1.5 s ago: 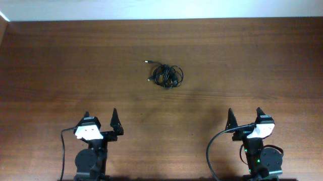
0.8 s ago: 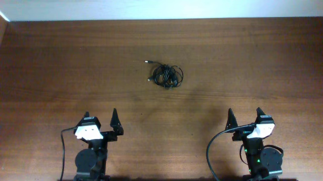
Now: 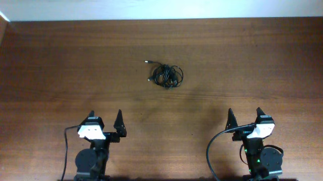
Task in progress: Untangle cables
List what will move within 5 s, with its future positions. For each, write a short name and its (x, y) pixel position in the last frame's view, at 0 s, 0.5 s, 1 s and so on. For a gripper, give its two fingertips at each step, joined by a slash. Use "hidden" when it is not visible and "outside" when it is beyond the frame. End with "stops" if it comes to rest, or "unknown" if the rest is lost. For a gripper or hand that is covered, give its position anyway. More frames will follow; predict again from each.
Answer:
tangled black cables: (167, 76) (167, 76) (167, 76) (167, 76) (165, 71) (161, 64) (156, 63) (157, 63) (166, 62) (143, 85) (145, 87)
robot's left gripper: (94, 111)/(119, 111) (99, 86)/(126, 91) (115, 78)/(139, 82) (149, 67)/(166, 70) (171, 78)/(171, 78) (169, 65)/(169, 65) (165, 61)/(165, 61) (164, 57)/(164, 57) (161, 55)/(161, 55) (143, 74)/(160, 78) (159, 98)/(162, 100)
robot's right gripper: (231, 110)/(257, 109) (231, 110)/(257, 109) (223, 110)/(246, 103) (217, 77)/(242, 73) (214, 79)/(239, 77) (193, 73)/(207, 75) (183, 64)/(199, 67) (173, 62)/(188, 68) (179, 71)/(179, 71) (217, 83)/(217, 83) (231, 79)/(235, 80)

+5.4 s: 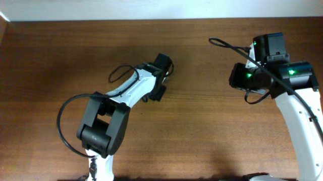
tangled black cables: (145, 87) (142, 90) (162, 91) (187, 92) (213, 93) (196, 91) (210, 85) (211, 84) (212, 84) (212, 84) (212, 88)
robot's left gripper: (148, 93)/(152, 95) (145, 94)/(145, 94) (183, 81)/(183, 81) (188, 65)/(188, 65) (157, 70)/(164, 70) (138, 69)/(152, 68) (150, 71)/(165, 71) (184, 76)/(198, 80) (183, 76)/(198, 80) (184, 88)/(198, 90) (194, 94)/(194, 94)
robot's right gripper: (231, 79)/(236, 80) (231, 79)/(236, 81) (220, 73)/(226, 74) (200, 58)/(203, 59) (234, 83)/(234, 83) (202, 75)/(202, 75) (212, 74)/(231, 81) (240, 75)/(260, 86) stops

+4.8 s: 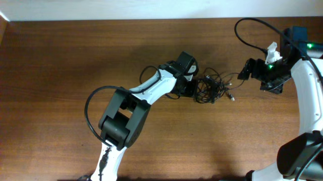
tangled black cables: (212, 87) (213, 90) (214, 91) (214, 91) (203, 88) (198, 77) (173, 78) (172, 87) (185, 96) stops
robot's left gripper: (191, 94)/(195, 95) (180, 75)/(180, 75) (188, 70)/(198, 72) (194, 85)/(199, 86) (190, 77)/(191, 77) (190, 67)/(191, 67) (182, 46)/(182, 46) (168, 61)/(168, 61) (198, 83)/(209, 87) (159, 78)/(170, 79) (176, 101)/(189, 104)
robot's right gripper: (239, 77)/(260, 87) (222, 75)/(242, 83) (235, 65)/(254, 75) (237, 67)/(256, 76) (217, 69)/(236, 76) (197, 73)/(207, 76) (214, 67)/(214, 68) (233, 74)/(233, 74) (257, 77)/(263, 81) (256, 77)/(265, 82) (257, 77)/(266, 83)

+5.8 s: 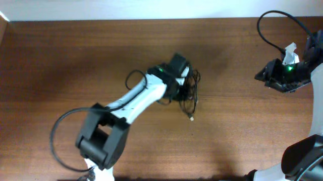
tangled black cables: (187, 93) (185, 83) (184, 73) (183, 62) (180, 76) (177, 90) (176, 96) (177, 91) (181, 83) (187, 76) (182, 76)
robot's left gripper: (183, 95)/(183, 95) (192, 61)/(192, 61) (188, 50)/(188, 50) (159, 65)/(159, 65) (138, 67)/(138, 67) (163, 68)/(185, 80) (165, 75)/(176, 82) (174, 80)/(174, 80) (182, 53)/(182, 53) (184, 35)/(184, 35) (152, 23)/(152, 23)
robot's right gripper: (255, 77)/(263, 83) (209, 66)/(217, 69) (205, 69)/(205, 69) (232, 77)/(232, 77) (257, 79)/(257, 79) (253, 77)/(257, 79) (251, 76)/(258, 80) (251, 76)/(258, 80) (251, 76)/(258, 80) (238, 71)/(244, 74) (236, 70)/(243, 74)

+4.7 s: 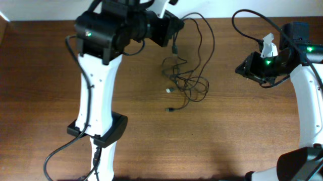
tangled black cables: (189, 73) (179, 79) (171, 87) (171, 88) (171, 88) (170, 86) (169, 86) (166, 95) (164, 93) (163, 89) (155, 85)
robot's left gripper: (183, 25)/(183, 25) (134, 27)/(134, 27) (123, 65)/(138, 65) (149, 62)/(167, 67) (169, 85)/(179, 86) (175, 81)/(175, 81) (168, 54)/(168, 54) (146, 73)/(168, 76) (170, 84)/(183, 91) (182, 63)/(182, 63) (166, 30)/(166, 30)
robot's right gripper: (236, 70)/(243, 74) (236, 71)/(243, 74) (235, 73)/(243, 77) (235, 73)/(243, 77) (236, 75)/(244, 78) (236, 75)/(244, 78) (221, 71)/(229, 74) (217, 73)/(226, 76) (235, 68)/(249, 75) (235, 69)/(250, 76) (235, 71)/(249, 78)

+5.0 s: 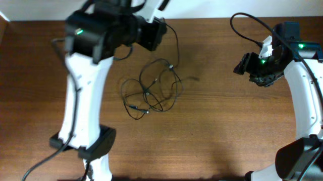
tangled black cables: (155, 85) (150, 85) (151, 89) (151, 90) (151, 90) (151, 90) (150, 88) (145, 86) (143, 85) (157, 88) (180, 91)
robot's left gripper: (166, 30)/(166, 30) (141, 54)/(141, 54) (129, 76)/(147, 76) (128, 49)/(152, 54) (157, 74)/(168, 77) (155, 74)/(167, 77) (164, 61)/(164, 61) (121, 29)/(121, 29) (121, 36)/(121, 36) (115, 44)/(115, 44) (117, 49)/(129, 50)
robot's right gripper: (235, 71)/(249, 78) (220, 74)/(235, 80) (204, 73)/(219, 77) (231, 64)/(246, 72) (234, 65)/(250, 73) (234, 68)/(250, 77) (235, 69)/(251, 78) (201, 65)/(217, 71) (144, 71)/(154, 73) (209, 69)/(209, 69) (209, 79)/(216, 80)

